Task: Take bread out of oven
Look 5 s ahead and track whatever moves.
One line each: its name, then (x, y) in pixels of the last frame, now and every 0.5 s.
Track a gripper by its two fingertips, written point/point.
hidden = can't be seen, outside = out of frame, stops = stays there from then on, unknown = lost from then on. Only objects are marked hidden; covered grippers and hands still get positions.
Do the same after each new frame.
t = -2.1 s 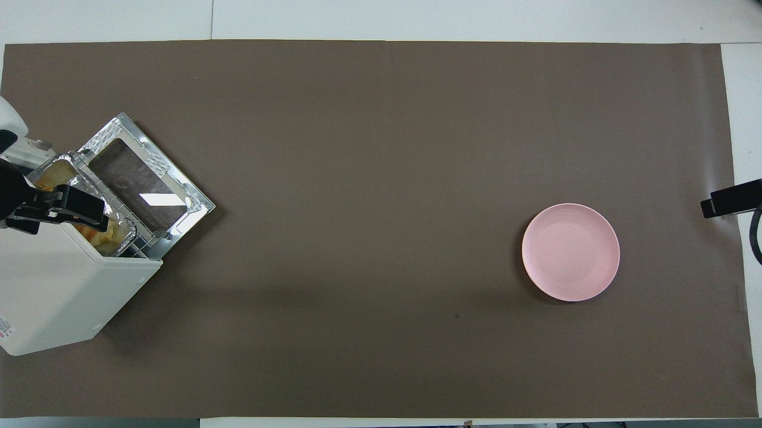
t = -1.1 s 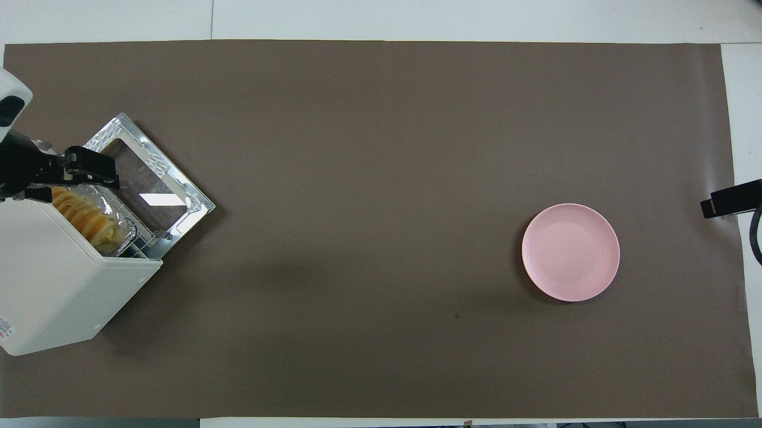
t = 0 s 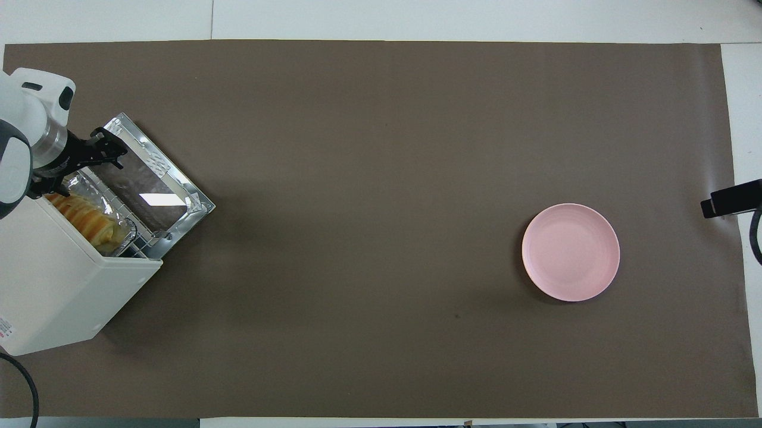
foil tray: (81, 208) (81, 208) (84, 207) (135, 202) (239, 191) (337, 200) (363, 206) stops
golden ridged bread: (85, 214) (85, 214) (88, 214) (139, 206) (247, 187) (336, 193) (361, 199) stops
robot's left gripper: (113, 163)/(63, 189) (123, 169)/(81, 194) (121, 189)/(105, 198) (115, 178)/(114, 178) (246, 158)/(245, 158) (378, 201)/(377, 201) (403, 199)/(379, 201) (252, 132)/(196, 157) (60, 180)/outside (31, 196)/outside (33, 218)/outside
robot's right gripper: outside/(709, 208) outside/(709, 208) outside/(709, 208) outside/(709, 208) outside/(709, 208) outside/(710, 208) outside/(707, 213) (707, 196)/(642, 204) (542, 185)/(488, 187) (459, 191)/(411, 192) (418, 179)/(374, 179)

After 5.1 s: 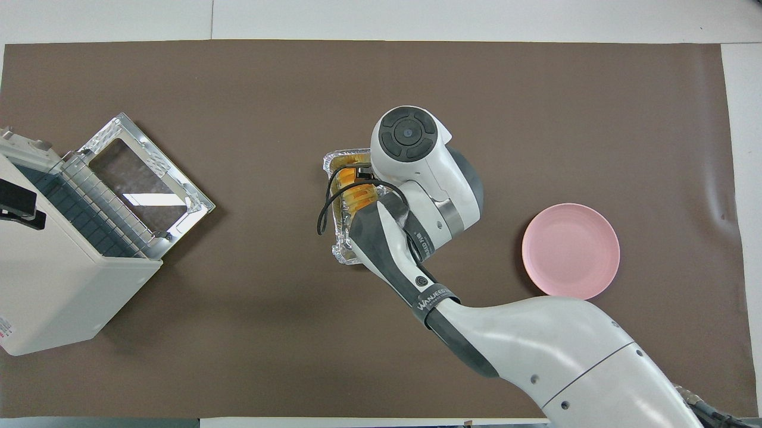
foil tray: (363, 206) (363, 206) (367, 205) (426, 170) (517, 140) (548, 133) (552, 132) stops
golden ridged bread: (361, 199) (361, 198) (364, 197) (422, 165) (508, 135) (536, 128) (539, 127) stops
robot's left gripper: (35, 222)/outside (52, 229)/outside (66, 222)/outside (78, 227)/(13, 232) (70, 227)/(4, 233) stops
robot's right gripper: (416, 180)/(373, 180) (410, 185)/(380, 186) (397, 187)/(396, 187) (447, 161)/(447, 161) (559, 115)/(558, 115) (574, 113)/(573, 113) (580, 116)/(573, 117) (605, 118)/(565, 125) (574, 128)/(531, 136) (570, 130)/(529, 138) (559, 132)/(544, 135)

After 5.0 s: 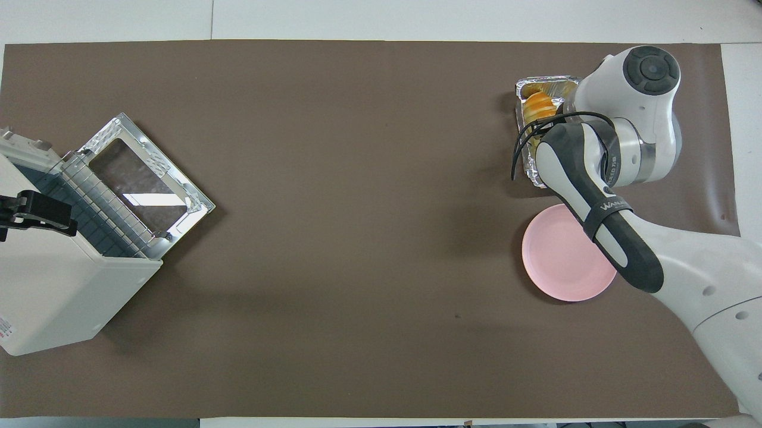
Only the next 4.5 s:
golden ridged bread: (543, 127) (552, 130) (571, 153) (579, 194) (568, 235) (555, 241) stops
robot's right gripper: (560, 132)/(541, 135) (565, 132)/(560, 133) (588, 150)/(583, 151) (593, 208)/(588, 209) (574, 243)/(570, 244) (567, 248)/(555, 250) (595, 238)/(550, 245) (665, 213)/(612, 225) (737, 224)/(674, 236) outside/(714, 217)

